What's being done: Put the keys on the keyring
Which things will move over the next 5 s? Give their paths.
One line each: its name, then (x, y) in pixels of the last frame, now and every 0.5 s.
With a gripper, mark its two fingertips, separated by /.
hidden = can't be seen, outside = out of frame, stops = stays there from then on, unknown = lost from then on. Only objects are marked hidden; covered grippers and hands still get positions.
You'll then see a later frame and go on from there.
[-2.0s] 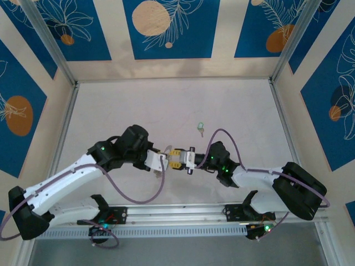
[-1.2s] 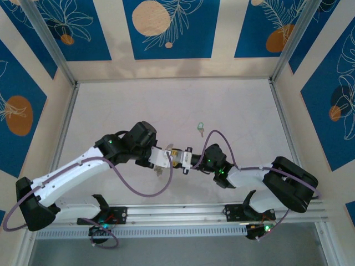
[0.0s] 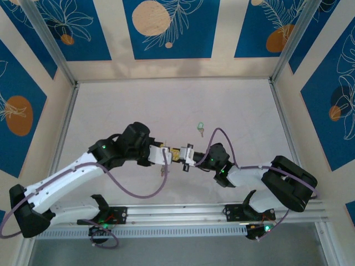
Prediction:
metal keyring plate: (164, 157) (168, 159) (168, 159) (168, 161) (168, 162) (166, 161) (165, 159) (163, 160) (163, 160) (169, 160) (173, 159)
key with red tag: (163, 173) (166, 178) (168, 176) (170, 181) (169, 182) (165, 180) (162, 177) (160, 176) (159, 175) (168, 178) (168, 177)
robot's left gripper: (163, 148)/(163, 153) (164, 148)/(164, 154) (166, 150)/(166, 156) (167, 153)/(166, 158) (166, 154)/(166, 157) (165, 155)/(165, 155) (160, 154)/(160, 154) (159, 155)/(159, 155) (160, 149)/(159, 156) (161, 152)/(161, 161) (166, 150)/(166, 159)

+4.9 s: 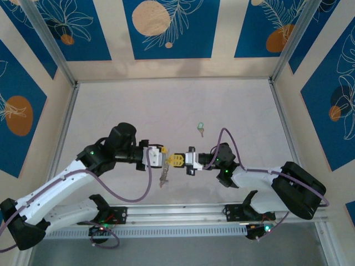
metal keyring plate: (166, 164) (200, 138) (228, 118) (233, 116) (235, 115) (234, 117) (226, 121) (218, 124) (218, 126) (221, 126) (222, 125)
key with green tag: (201, 129) (201, 129) (201, 129) (201, 129) (200, 131) (191, 135) hidden hidden (172, 152) stops
key with red tag: (162, 183) (192, 152) (216, 127) (220, 127) (225, 125) (224, 130) (215, 132) (206, 136) (208, 139) (212, 140) (213, 140)
robot's left gripper: (166, 153)/(166, 160) (164, 124)/(172, 141) (175, 114)/(188, 124) (194, 116)/(206, 121) (191, 120)/(204, 124) (182, 129)/(192, 132) (162, 147)/(172, 150) (166, 149)/(173, 154) (170, 146)/(171, 154) (168, 151)/(166, 158) (168, 151)/(166, 157)
robot's right gripper: (167, 159)/(167, 159) (187, 135)/(187, 135) (231, 109)/(231, 109) (238, 105)/(239, 104) (239, 105)/(240, 104) (238, 106)/(239, 105) (228, 111)/(229, 110) (221, 114)/(222, 114) stops

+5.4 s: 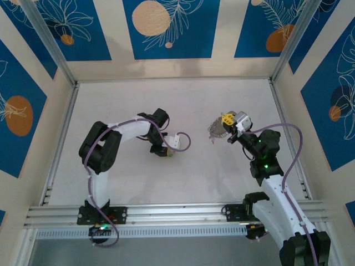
metal keyring plate: (222, 125) (221, 125) (222, 125) (222, 124) (222, 124) (222, 124) (222, 124) (223, 124) (222, 124) (219, 126) (213, 129)
key with green tag: (171, 153) (171, 155) (172, 156) (172, 158) (174, 158) (174, 157) hidden hidden (178, 158) hidden hidden
robot's left gripper: (168, 152)/(167, 155) (168, 153)/(167, 158) (170, 156)/(169, 159) (170, 158)/(169, 161) (171, 157)/(171, 163) (169, 156)/(173, 159) (171, 159)/(175, 160) (170, 158)/(175, 159) (174, 160)/(175, 160) (175, 159)/(175, 159) (168, 143)/(168, 143)
robot's right gripper: (224, 115)/(224, 115) (224, 115)/(224, 115) (224, 115)/(225, 114) (225, 114)/(225, 114) (225, 114)/(225, 114) (225, 114)/(226, 113) (226, 114)/(226, 114) (226, 114)/(226, 114) (226, 114)/(226, 114) (226, 114)/(226, 114) (215, 120)/(215, 119)

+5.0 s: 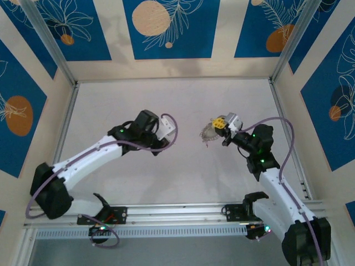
metal keyring plate: (213, 129) (175, 161) (172, 165) (169, 166) (171, 171) (169, 170) (168, 168) (169, 166) (171, 166) stops
key with green tag: hidden (163, 150) (165, 153) (165, 160) (165, 164) (166, 167) stops
key with red tag: (206, 144) (171, 185) (173, 185) (167, 182) (175, 186) (171, 186) (168, 186) (167, 185) (170, 183) (173, 184) (170, 183)
robot's left gripper: (167, 143)/(167, 143) (162, 145)/(162, 145) (164, 153)/(164, 153) (165, 159)/(165, 159) (165, 164)/(165, 164) stops
robot's right gripper: (213, 121)/(213, 120) (180, 151)/(180, 150) (174, 159)/(173, 159) (170, 162)/(170, 162) (170, 164)/(170, 164) (170, 166)/(170, 165) (171, 166)/(171, 166) (173, 164)/(172, 163) (173, 163)/(173, 162) (172, 166)/(172, 165) (172, 167)/(172, 167)

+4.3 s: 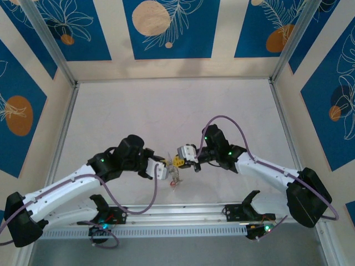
key with red tag: (174, 184) (171, 183) (168, 183) (165, 182) (168, 181) (169, 182) (172, 185) (176, 184) (174, 184) (175, 185) (170, 181)
robot's left gripper: (166, 164)/(166, 164) (167, 164)/(167, 164) (168, 164)/(168, 164) (169, 164)/(169, 164) (169, 165)/(169, 165) (169, 165)/(169, 165) (169, 164)/(169, 164) (169, 161)/(169, 167) (172, 158)/(172, 164) (172, 163)/(173, 163) (170, 157)/(170, 157)

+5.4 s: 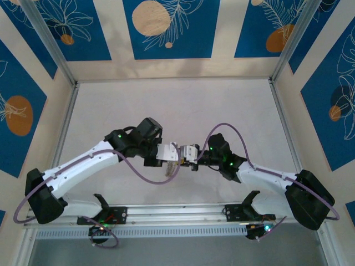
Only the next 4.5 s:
key with red tag: (169, 175) (172, 176) (170, 179) (169, 179) (168, 180) (168, 180) (172, 181) (174, 180) (172, 180) (171, 177)

